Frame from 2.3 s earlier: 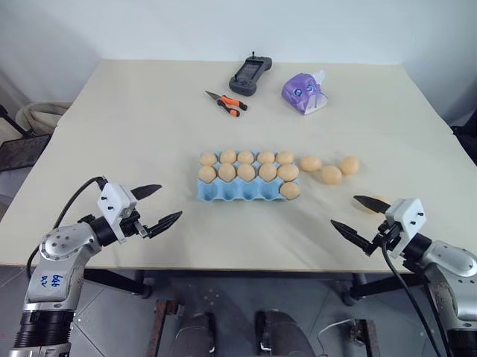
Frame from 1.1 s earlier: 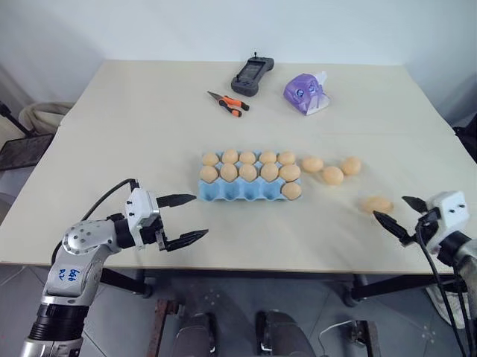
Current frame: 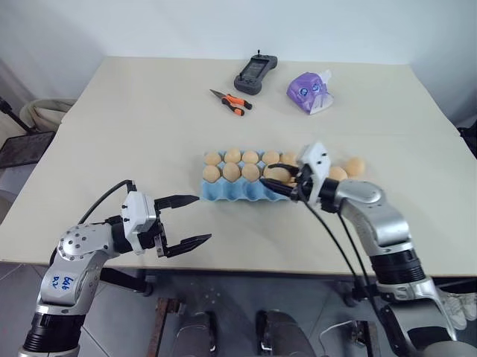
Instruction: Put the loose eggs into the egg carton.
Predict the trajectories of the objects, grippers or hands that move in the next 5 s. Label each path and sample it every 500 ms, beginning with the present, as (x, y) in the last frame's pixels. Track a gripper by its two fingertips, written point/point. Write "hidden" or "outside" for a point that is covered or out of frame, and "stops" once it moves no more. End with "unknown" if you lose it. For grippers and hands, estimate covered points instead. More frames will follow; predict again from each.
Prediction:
brown egg: (277, 175) (271, 184) (270, 187) stops
brown egg: (354, 167) (354, 166) (352, 166) (352, 166) (354, 166) (352, 164) (338, 155) (301, 169) (265, 183) (250, 188) (252, 188)
brown egg: (335, 176) (334, 176) (333, 176) (333, 176) (335, 175) (329, 176) (320, 176) (322, 177) (324, 178) stops
left gripper: (200, 198)/(212, 234) (202, 193)/(215, 229) (206, 188)/(218, 222) (206, 186)/(219, 219) (204, 190)/(218, 221) (203, 191)/(218, 222) (204, 191)/(218, 223) (205, 192)/(219, 224) (206, 193)/(219, 226) (210, 191)/(222, 224) (208, 188)/(220, 221)
right gripper: (268, 166)/(259, 179) (313, 184)/(296, 196) (375, 200)/(347, 211) (398, 184)/(366, 193) (370, 150)/(343, 156) (360, 158)/(339, 161) (351, 149)/(334, 153) (344, 158)/(324, 168) (337, 167)/(314, 182) (379, 198)/(349, 211) (367, 188)/(339, 201)

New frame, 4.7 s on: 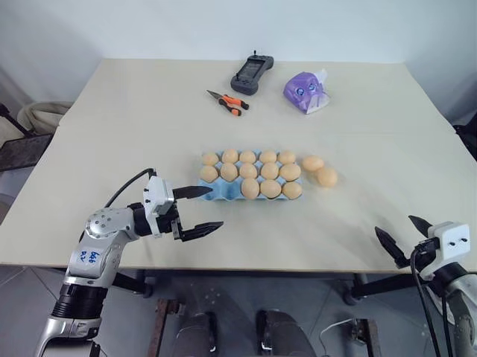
brown egg: (326, 176) (328, 178) (329, 176) (307, 163) (250, 178) (231, 191) (230, 190) (227, 190) (233, 190) (228, 190) (224, 190)
brown egg: (313, 164) (316, 164) (314, 164) hidden (312, 164) (314, 164) (312, 164) (309, 162) (316, 163) (307, 164) (282, 136)
left gripper: (213, 189)/(224, 222) (205, 188)/(218, 219) (200, 190)/(215, 221) (189, 187)/(205, 216) (176, 190)/(194, 218) (178, 190)/(197, 218) (196, 187)/(211, 216) (198, 185)/(212, 214) (189, 191)/(206, 219) (189, 190)/(207, 219) (163, 190)/(185, 216)
right gripper: (408, 216)/(375, 227) (339, 170)/(315, 184) (335, 169)/(316, 178) (313, 156)/(292, 168) (250, 166)/(236, 184) (247, 161)/(228, 187) (369, 195)/(340, 212) (364, 175)/(337, 191) (325, 150)/(303, 165) (317, 160)/(301, 170) (289, 132)/(275, 144)

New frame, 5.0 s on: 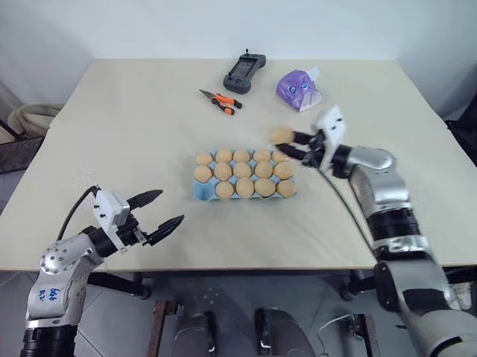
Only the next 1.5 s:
brown egg: (282, 136) (254, 156) (226, 176) (208, 188)
left gripper: (163, 190)/(185, 216) (159, 191)/(181, 216) (155, 192)/(178, 216) (150, 193)/(174, 216)
right gripper: (289, 132)/(275, 144) (287, 148)/(273, 167) (286, 164)/(272, 189) (310, 178)/(294, 205)

